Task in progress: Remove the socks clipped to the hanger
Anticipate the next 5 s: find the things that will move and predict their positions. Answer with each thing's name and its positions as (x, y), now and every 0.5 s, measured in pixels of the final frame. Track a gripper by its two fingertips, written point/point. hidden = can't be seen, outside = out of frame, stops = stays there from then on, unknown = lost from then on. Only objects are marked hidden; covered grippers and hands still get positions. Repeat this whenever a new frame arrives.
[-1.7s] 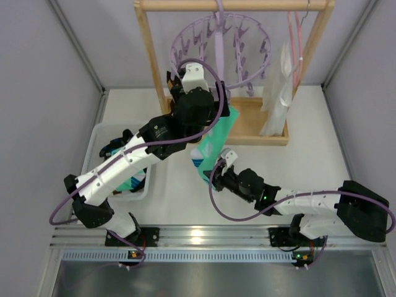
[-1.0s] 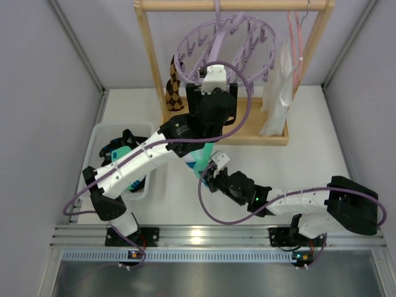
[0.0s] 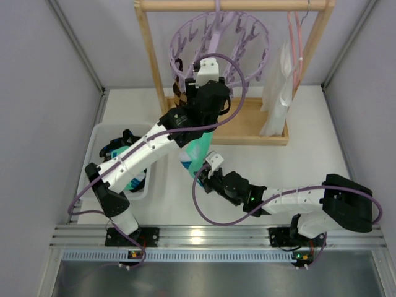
teal patterned sock: (201, 144) (201, 145) (195, 166) (177, 180) (128, 171) (121, 170) (124, 171) stops
brown argyle sock: (181, 88) (176, 86) (182, 101) (182, 112) (181, 100) (176, 100) (179, 94) (179, 96) (180, 91) stops
robot's left gripper: (196, 93)/(213, 92) (201, 92)/(207, 92) (193, 100)/(217, 100) (130, 112)/(158, 106) (73, 133)/(102, 121) (65, 141)/(94, 128) (70, 145)/(96, 133) (84, 143)/(109, 133) (129, 140)/(155, 136) (120, 149)/(145, 146) (119, 155)/(144, 154)
robot's right gripper: (194, 172)/(195, 172) (193, 173)/(194, 172) (194, 181)/(194, 181) (173, 181)/(173, 180) (113, 168)/(113, 167) (118, 162)/(118, 161) (115, 166)/(120, 153) (139, 158)/(147, 139) (188, 156)/(202, 142) (189, 124)/(204, 115) (175, 111)/(189, 99)

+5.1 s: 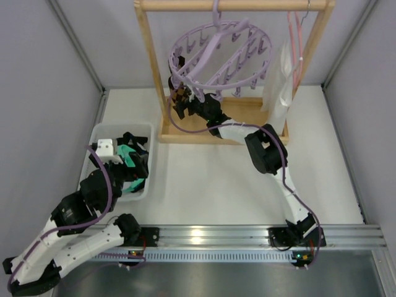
brown argyle sock: (180, 88) (184, 88) (188, 96) (200, 117) (210, 132) (218, 139) (221, 142) (218, 142) (219, 143) (225, 144) (223, 144)
round purple clip hanger: (221, 57) (222, 58) (223, 59) (224, 59) (216, 58) (211, 58) (214, 58) (221, 57) (216, 54) (215, 58) (220, 56)
robot's left gripper: (121, 155)/(146, 155) (125, 156)/(150, 156) (125, 156)/(150, 156) (125, 156)/(149, 156) (141, 149)/(164, 150) (194, 109)/(217, 113) (218, 105)/(243, 111) (209, 99)/(235, 103) (204, 97)/(225, 101) (216, 98)/(231, 101) (212, 99)/(226, 101)
robot's right gripper: (173, 108)/(187, 95) (176, 102)/(192, 92) (185, 104)/(185, 103) (189, 120)/(189, 120) (200, 153)/(200, 152) (210, 155)/(210, 154) (210, 161)/(210, 160) (211, 160)/(211, 160) (213, 162)/(213, 162) stops

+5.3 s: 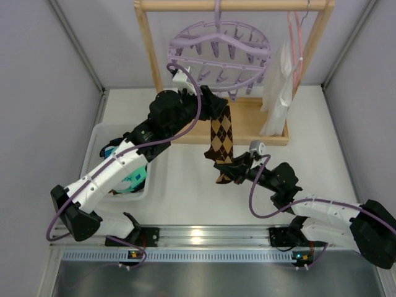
brown argyle sock: (221, 144) (222, 145) (223, 146) (223, 147) (225, 166) (225, 175) (192, 166) (136, 157) (116, 159) (118, 161) (120, 160)
robot's left gripper: (213, 99)/(227, 101) (214, 99)/(228, 101) (221, 100)/(233, 101) (224, 97)/(234, 98) (226, 94)/(232, 95) (206, 111)/(226, 114) (136, 133)/(162, 128) (62, 139)/(90, 124) (60, 142)/(90, 128) (70, 144)/(99, 133) (75, 141)/(103, 132)
robot's right gripper: (214, 163)/(215, 163) (215, 164)/(215, 164) (215, 166)/(215, 165) (215, 169)/(215, 168) (215, 171)/(215, 170) (218, 176)/(218, 175) (194, 163)/(195, 163) (120, 163)/(120, 162) (111, 169)/(112, 166) (111, 171)/(116, 157) (122, 169)/(130, 147)

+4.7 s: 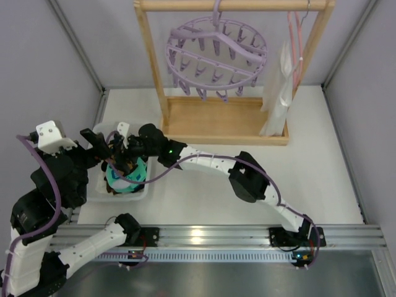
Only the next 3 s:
robot's left gripper: (71, 144)/(100, 133) (95, 134)/(124, 128) (111, 130)/(135, 124) (103, 143)/(128, 140) (107, 146)/(133, 145) stops
robot's right gripper: (110, 169)/(115, 150) (158, 169)/(171, 150) (248, 135)/(274, 131) (293, 147)/(323, 147) (293, 152)/(323, 151) stops

